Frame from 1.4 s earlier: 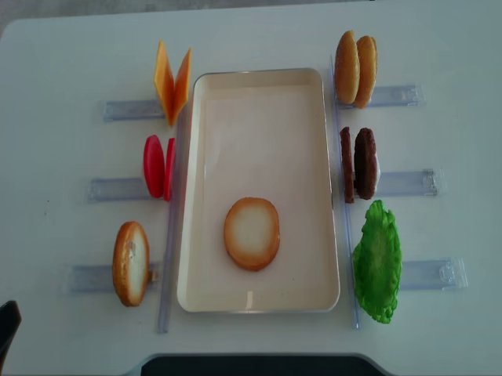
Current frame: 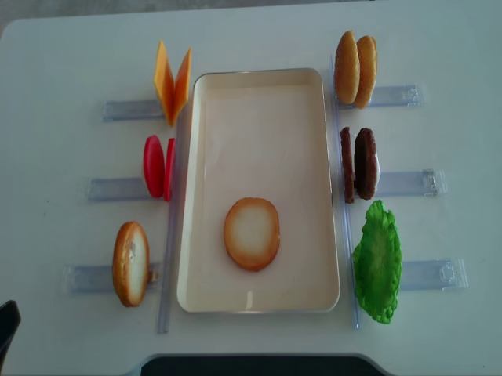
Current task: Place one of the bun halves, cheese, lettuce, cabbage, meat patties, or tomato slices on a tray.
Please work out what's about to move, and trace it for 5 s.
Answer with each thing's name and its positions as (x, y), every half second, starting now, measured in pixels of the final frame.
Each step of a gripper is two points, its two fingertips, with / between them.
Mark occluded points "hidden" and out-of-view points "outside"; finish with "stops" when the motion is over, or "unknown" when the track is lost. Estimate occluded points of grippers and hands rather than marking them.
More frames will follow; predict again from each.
green lettuce leaf: (384, 258) (384, 258) (384, 258) (384, 258) (384, 258) (383, 258) (381, 258) (379, 258) (379, 260) (361, 265) (335, 265)
right gripper: outside outside outside (461, 274)/(483, 272) (405, 268)/(428, 266) (381, 242)/(404, 239) (378, 245)/(395, 242) (375, 248)/(386, 245) (376, 248)/(382, 247) (359, 252)/(365, 250) (333, 251)/(340, 249)

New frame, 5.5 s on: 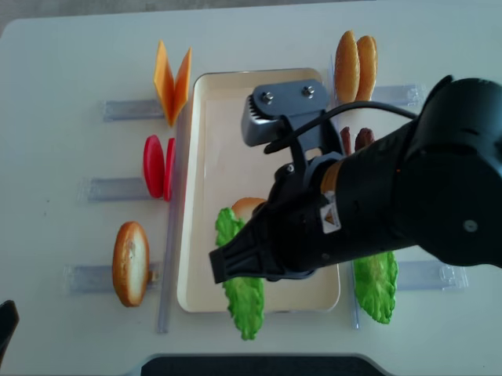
green lettuce leaf: (240, 273) (196, 286) (210, 234) (214, 234) (217, 234) (222, 233) (228, 231) (232, 229) (235, 225) (239, 222) (247, 223)
right gripper: (242, 257)/(248, 255) (202, 274)/(208, 271) (214, 224)/(220, 222) (217, 223)/(224, 220) (220, 222)/(227, 219) (225, 220)/(231, 217) (231, 217)/(236, 214) (235, 214)/(240, 211) (240, 211)/(244, 209) (244, 208)/(248, 206) (251, 210)/(254, 207)

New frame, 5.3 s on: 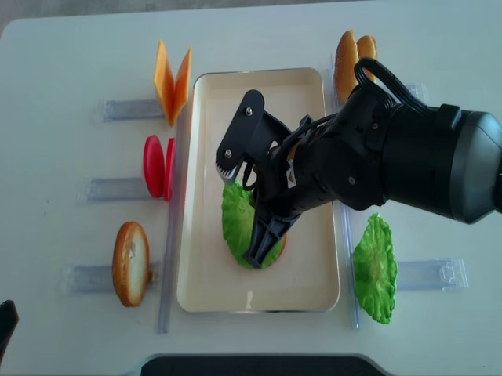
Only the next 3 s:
right gripper: (255, 211)/(259, 208) (250, 218)/(262, 205) (337, 174)/(353, 163) (446, 117)/(465, 112) outside outside outside

